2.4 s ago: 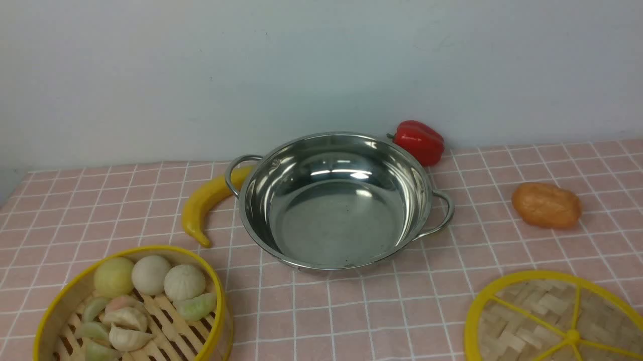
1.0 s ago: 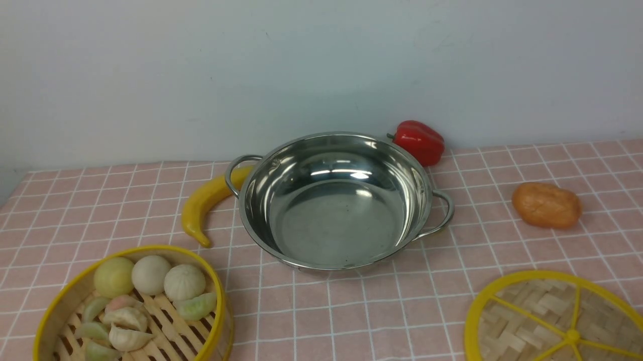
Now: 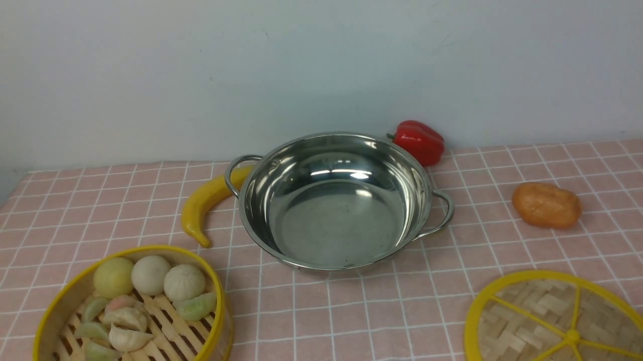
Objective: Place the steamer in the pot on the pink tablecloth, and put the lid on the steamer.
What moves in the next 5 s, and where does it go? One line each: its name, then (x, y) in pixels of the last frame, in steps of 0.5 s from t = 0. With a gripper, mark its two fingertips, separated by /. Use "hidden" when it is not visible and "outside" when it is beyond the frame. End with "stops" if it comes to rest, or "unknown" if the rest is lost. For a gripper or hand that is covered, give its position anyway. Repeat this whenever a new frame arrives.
yellow-rimmed bamboo steamer with dumplings: (134, 322) (134, 322) (131, 321) (126, 318) (120, 315) (153, 284) (242, 211) (327, 146) (330, 187) (336, 205) (336, 205)
robot's left gripper: outside (4, 307)/(35, 305) outside outside outside (150, 317)/(153, 320) (239, 192)/(240, 197) (327, 214)/(327, 217) (335, 244)/(335, 248) (337, 255)/(337, 264) (315, 189)/(322, 232)

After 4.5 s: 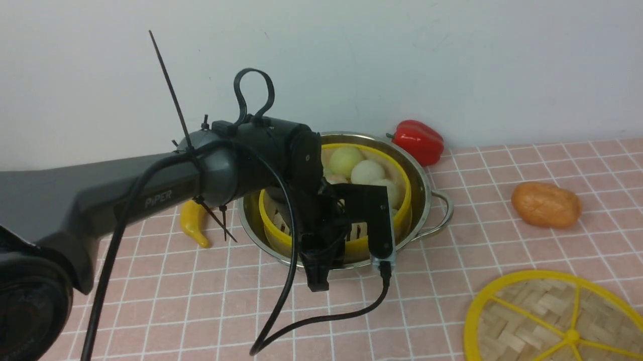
robot's left gripper: (337, 255)/(337, 264) (315, 189)/(322, 232) (199, 140)/(200, 141) (152, 105)/(153, 106) (138, 124)/(147, 128) outside outside outside stops

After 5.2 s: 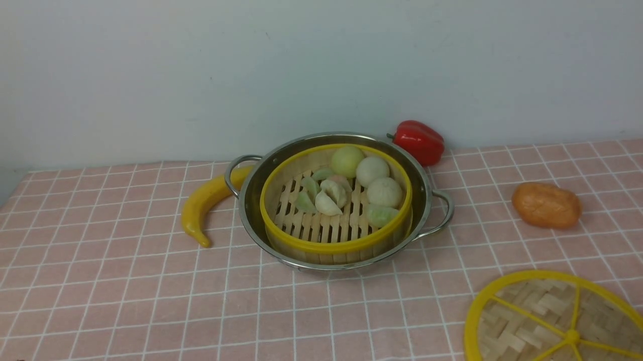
yellow-rimmed woven bamboo lid: (570, 344) (570, 344) (570, 344) (570, 344) (570, 344) (570, 344) (562, 309) (482, 216) (359, 163) (338, 173) (335, 172)
robot's right gripper: outside outside outside (606, 310)/(629, 307) (563, 331)/(582, 322) (562, 336)/(581, 327) (573, 340)/(586, 336) (504, 167)/(516, 160) (357, 147)/(364, 137) (341, 159)/(347, 149) (336, 156)/(342, 146)

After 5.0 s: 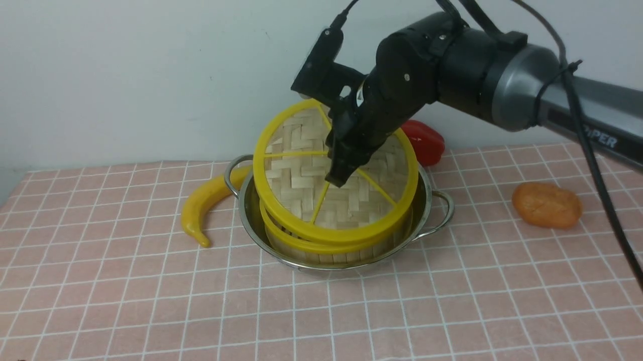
yellow-rimmed woven bamboo lid: (336, 171) (334, 180) (333, 192) stops
robot's right gripper: (337, 156)/(342, 146) (329, 164)/(334, 155) (328, 171)/(333, 162) (324, 174)/(335, 160) (314, 102)/(325, 95) (266, 121)/(267, 121) (361, 211)/(362, 210) outside outside outside outside

